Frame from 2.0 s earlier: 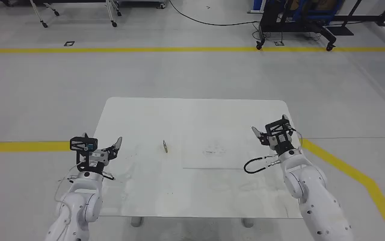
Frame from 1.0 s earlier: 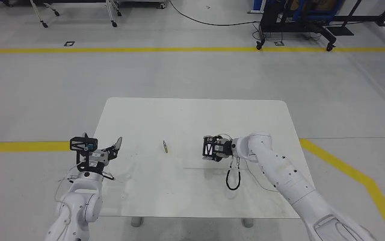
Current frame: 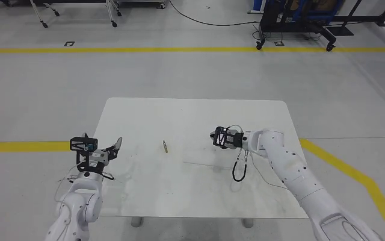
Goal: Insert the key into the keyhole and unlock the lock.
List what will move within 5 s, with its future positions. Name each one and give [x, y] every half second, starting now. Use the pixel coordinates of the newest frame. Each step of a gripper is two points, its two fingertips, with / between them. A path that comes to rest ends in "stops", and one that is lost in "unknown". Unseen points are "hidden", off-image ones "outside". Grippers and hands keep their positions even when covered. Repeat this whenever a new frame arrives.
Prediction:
small silver key: [212, 137] [213, 134] [203, 127] [196, 122] [187, 125] [184, 129] [184, 130] [185, 131] [182, 134] [184, 132] [187, 130]
robot's left gripper: [86, 135]/[125, 139] [86, 135]/[125, 139] [111, 129]/[140, 130] [152, 135]/[167, 129] [165, 131]/[159, 122] [179, 130]/[178, 127] [181, 131]/[180, 129] [182, 132]/[182, 132] [178, 129]/[178, 129] [170, 125]/[169, 122] [149, 138]/[164, 137]
robot's right gripper: [210, 137]/[210, 136] [211, 132]/[212, 131] [203, 128]/[203, 128] [195, 116]/[195, 116] [192, 119]/[192, 119] [184, 122]/[184, 122] [184, 125]/[184, 124] [185, 126]/[185, 126] [183, 133]/[183, 133] [188, 130]/[188, 130] [190, 128]/[190, 128]

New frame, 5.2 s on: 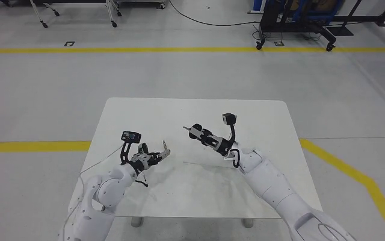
small silver key: [188, 129] [188, 129] [188, 129] [188, 129] [188, 129] [188, 129] [188, 129] [188, 129] [186, 127] [184, 125] [180, 124]
brass padlock: [165, 146] [165, 146] [165, 146] [162, 143] [160, 144] [162, 142] [166, 137] [170, 132] [175, 131] stops
robot's left gripper: [147, 147]/[171, 151] [154, 144]/[175, 147] [161, 143]/[165, 144] [160, 143]/[161, 143] [158, 142]/[158, 142] [153, 142]/[162, 144] [154, 141]/[154, 141] [167, 131]/[168, 130] [173, 130]/[173, 130] [175, 129]/[175, 129] [176, 129]/[177, 129]
robot's right gripper: [190, 128]/[190, 128] [190, 128]/[190, 128] [190, 128]/[190, 128] [190, 128]/[190, 128] [190, 128]/[190, 128] [190, 128]/[190, 128] [190, 128]/[190, 128] [190, 128]/[190, 128] [190, 128]/[190, 128] [186, 125]/[186, 125] [179, 125]/[179, 125]

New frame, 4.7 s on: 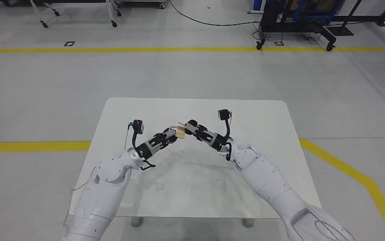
small silver key: [183, 124] [179, 124] [183, 117] [180, 119] [183, 119] [187, 121] [189, 122] [191, 127] [185, 136] [184, 141] [184, 142]
robot's left gripper: [176, 130]/[176, 130] [176, 127]/[176, 127] [180, 134]/[180, 134] [179, 133]/[179, 133] [174, 127]/[174, 127] [177, 122]/[177, 122] [176, 125]/[176, 124] [180, 133]/[180, 133] [179, 130]/[179, 130] [177, 131]/[177, 131] [176, 133]/[176, 133]
robot's right gripper: [185, 124]/[185, 124] [181, 124]/[181, 124] [190, 115]/[190, 115] [180, 122]/[180, 122] [188, 117]/[188, 117] [189, 123]/[189, 123] [192, 117]/[192, 117] [194, 126]/[194, 126] [185, 133]/[185, 133] [185, 141]/[185, 140] [184, 143]/[184, 142]

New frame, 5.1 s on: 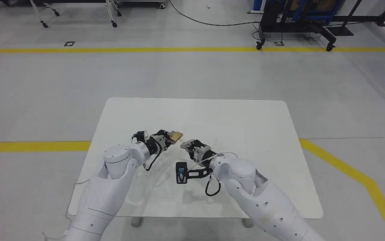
small silver key: [183, 142] [183, 142] [183, 140] [185, 141] [185, 146] [185, 152] [187, 151] [188, 149] [189, 145] stops
brass padlock: [175, 136] [176, 136] [177, 136] [177, 137] [178, 141] [179, 145] [180, 146] [179, 144] stops
robot's left gripper: [176, 133]/[176, 133] [177, 132]/[177, 132] [179, 133]/[179, 133] [179, 134]/[179, 134] [179, 140]/[179, 140] [183, 143]/[183, 142] [184, 144]/[184, 143] [182, 141]/[182, 141] stops
robot's right gripper: [184, 143]/[184, 142] [183, 142]/[183, 142] [183, 141]/[183, 141] [184, 141]/[184, 140] [184, 142]/[184, 142] [185, 153]/[185, 153] [187, 150]/[187, 150] [189, 149]/[189, 148] [189, 145]/[189, 145] stops

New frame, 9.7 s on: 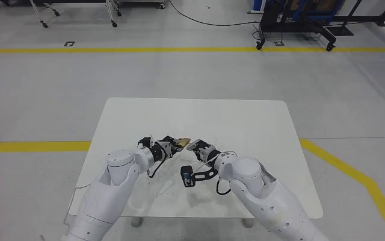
small silver key: [191, 144] [189, 146] [190, 146] [192, 146] [194, 145] [195, 143] [195, 142] [196, 136] [193, 135] [191, 135] [187, 137]
brass padlock: [182, 143] [183, 143] [184, 144] [184, 144] [185, 144] [181, 137] [173, 132] stops
robot's left gripper: [183, 141]/[183, 140] [183, 140]/[183, 140] [183, 140]/[183, 140] [184, 141]/[184, 141] [185, 142]/[185, 142] [181, 131]/[181, 131] [174, 124]/[174, 124] [174, 127]/[174, 127] [179, 120]/[179, 119] [175, 123]/[175, 123] [174, 122]/[174, 122]
robot's right gripper: [190, 144]/[190, 144] [188, 147]/[188, 147] [189, 146]/[189, 146] [191, 146]/[190, 145] [193, 146]/[193, 145] [194, 143]/[194, 142] [194, 144]/[194, 143] [198, 134]/[198, 134] [201, 127]/[201, 127] [193, 134]/[193, 134] [182, 139]/[182, 139]

